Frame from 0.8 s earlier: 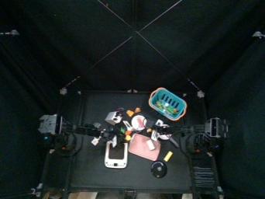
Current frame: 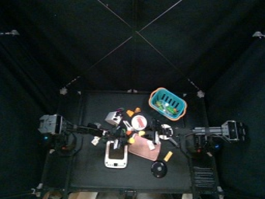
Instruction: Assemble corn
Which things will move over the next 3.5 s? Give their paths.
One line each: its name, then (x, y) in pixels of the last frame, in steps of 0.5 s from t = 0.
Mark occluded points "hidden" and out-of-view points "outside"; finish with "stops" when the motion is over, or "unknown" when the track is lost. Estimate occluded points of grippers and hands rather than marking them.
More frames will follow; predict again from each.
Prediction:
yellow toy corn half: (142, 133) (139, 135) (137, 137) (136, 138) stops
robot's right gripper: (145, 134) (143, 139) (139, 139) (139, 139) stops

